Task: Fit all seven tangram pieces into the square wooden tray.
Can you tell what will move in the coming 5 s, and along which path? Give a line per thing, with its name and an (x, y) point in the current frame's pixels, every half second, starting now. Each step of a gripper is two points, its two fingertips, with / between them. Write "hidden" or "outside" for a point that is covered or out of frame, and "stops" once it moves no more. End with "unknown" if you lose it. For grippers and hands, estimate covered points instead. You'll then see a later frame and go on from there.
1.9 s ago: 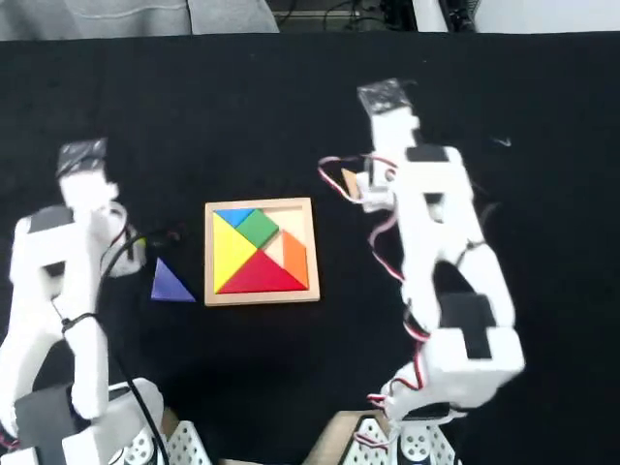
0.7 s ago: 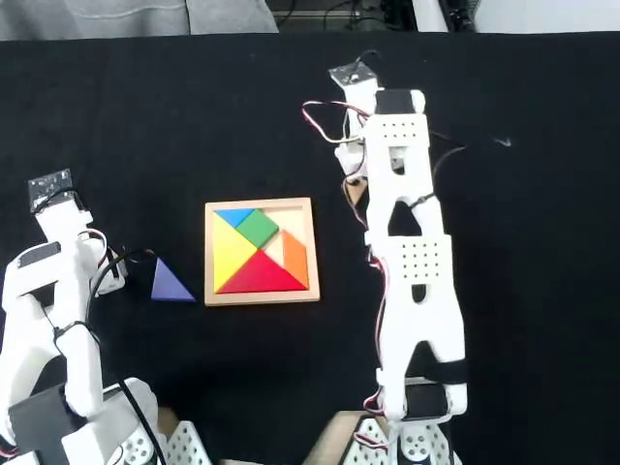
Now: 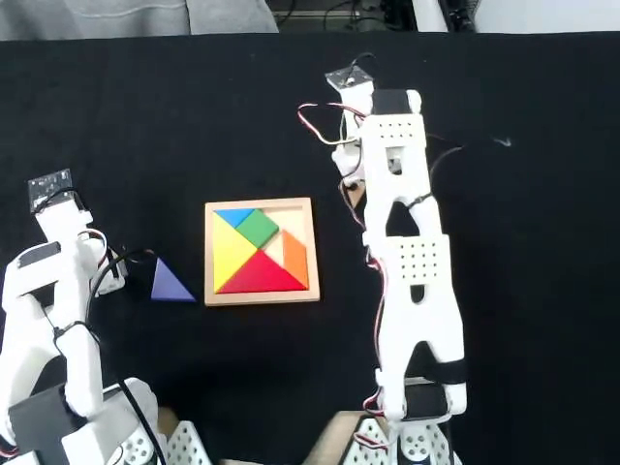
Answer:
small tan triangle: (356, 188) (356, 188) (356, 188) (358, 188) (360, 188) (362, 188) (361, 189) (360, 189) (359, 190) (357, 191) (316, 221)
right gripper: (349, 187)/(371, 180) (348, 188)/(369, 181) (348, 189)/(368, 181) (349, 189)/(368, 181) (351, 189)/(370, 181) (352, 188)/(371, 181) (351, 189)/(369, 182) (350, 190)/(368, 183) (350, 191)/(367, 183) (347, 192)/(364, 184) (307, 222)/(324, 216)

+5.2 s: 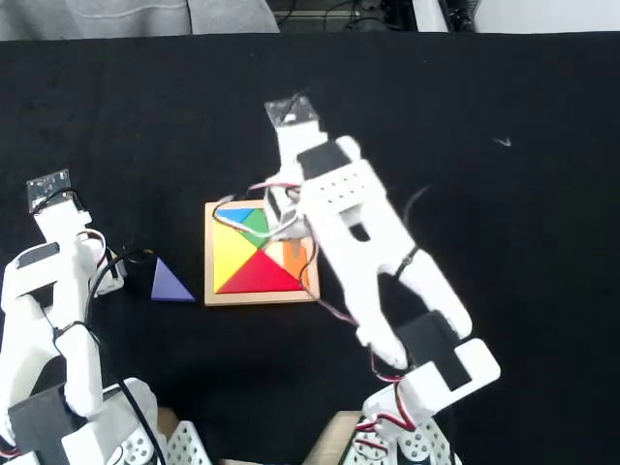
small tan triangle: (296, 235) (289, 243) (283, 248) (279, 248) (276, 248) (274, 247) hidden hidden hidden hidden hidden
left gripper: (81, 283)/(116, 264) (81, 283)/(116, 264) (81, 283)/(116, 264) (81, 283)/(116, 264) (81, 283)/(116, 264) (81, 283)/(116, 264) (81, 283)/(116, 264) (81, 283)/(116, 264) (81, 283)/(116, 264) (64, 293)/(97, 271) (29, 312)/(59, 285)
right gripper: (288, 236)/(305, 231) (280, 243)/(297, 238) (275, 248)/(292, 242) (272, 248)/(288, 242) (267, 248)/(284, 240) (263, 248)/(280, 240) (256, 253)/(272, 244) (262, 256)/(277, 246) (261, 250)/(277, 240) (243, 257)/(262, 243) (198, 284)/(217, 261)

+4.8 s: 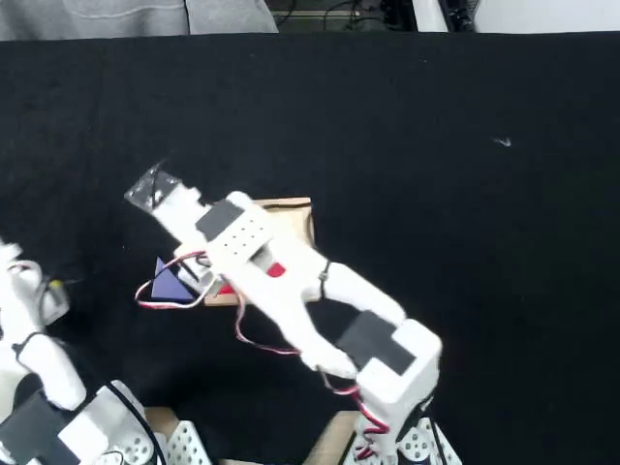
purple triangle: (169, 285) hidden hidden (171, 283) hidden hidden hidden hidden (290, 238) (290, 238) (288, 231)
left gripper: (29, 312)/(59, 285) outside outside outside outside (29, 318)/(59, 293) (100, 272)/(137, 258) (148, 240)/(188, 232) (139, 236)/(180, 227) (120, 234)/(160, 219) (121, 237)/(161, 222)
right gripper: (211, 278)/(231, 258) (172, 297)/(190, 268) (160, 300)/(178, 272) (161, 298)/(177, 275) (167, 273)/(182, 251) (211, 211)/(232, 192) (262, 243)/(281, 226) (294, 249)/(314, 232) (310, 238)/(330, 223) (309, 259)/(322, 248) (312, 250)/(322, 242)

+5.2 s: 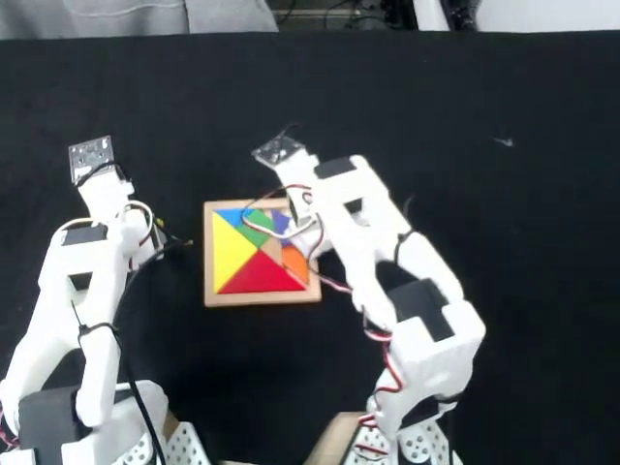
purple triangle: (288, 229) (286, 221) (291, 213) (293, 217) (292, 218) (290, 219) (289, 221) (290, 224) (292, 227) stops
right gripper: (313, 246)/(322, 239) (306, 228)/(314, 222) (299, 209)/(307, 203) (310, 191)/(318, 186) (311, 197)/(318, 191) (310, 212)/(317, 206) (309, 218)/(316, 212) (305, 216)/(312, 210) (300, 214)/(307, 208) (301, 209)/(308, 203) (283, 229)/(289, 223)

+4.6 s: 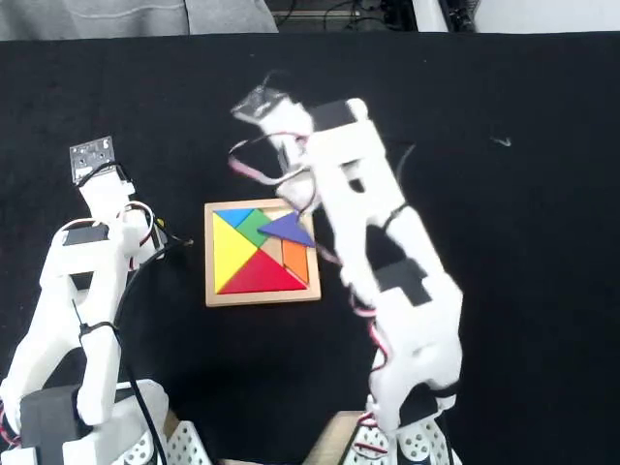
left gripper: (121, 237)/(161, 223) (121, 237)/(161, 223) (121, 237)/(161, 223) (121, 237)/(161, 223) (121, 237)/(161, 223) (121, 237)/(161, 223) (121, 237)/(161, 223) (121, 237)/(161, 223) (121, 237)/(161, 223) (121, 237)/(161, 223) (114, 215)/(154, 198)
right gripper: (301, 208)/(308, 202) (278, 234)/(285, 229) (279, 234)/(285, 228) (280, 238)/(286, 233) (287, 235)/(294, 229) (299, 227)/(306, 221) (311, 218)/(318, 212) (304, 225)/(310, 219) (304, 227)/(310, 221) (304, 217)/(311, 211) (331, 193)/(339, 188)

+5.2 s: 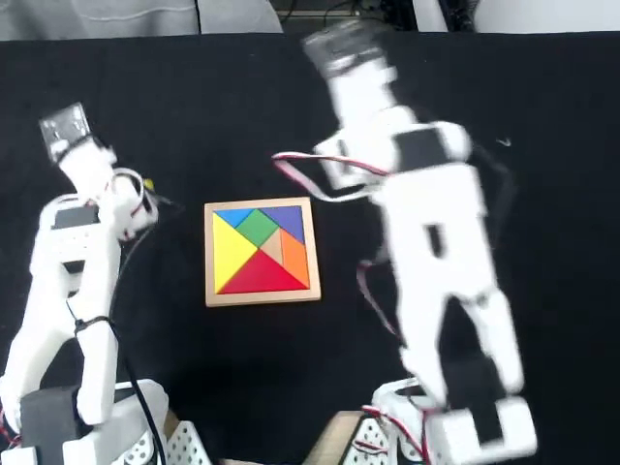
left gripper: (109, 201)/(150, 181) (50, 105)/(105, 84) (35, 173)/(100, 159) (20, 242)/(96, 233) (60, 284)/(130, 283) (90, 240)/(152, 239) (109, 215)/(161, 211) (131, 225)/(179, 223) (153, 279)/(200, 284) (150, 302)/(195, 305) (143, 303)/(189, 304)
right gripper: (356, 171)/(365, 167) (467, 141)/(478, 141) (473, 227)/(483, 227) (479, 313)/(489, 312) (453, 330)/(463, 329) (436, 271)/(445, 270) (408, 227)/(417, 226) (392, 219)/(401, 218) (398, 272)/(407, 270) (416, 301)/(425, 300) (427, 303)/(436, 303)

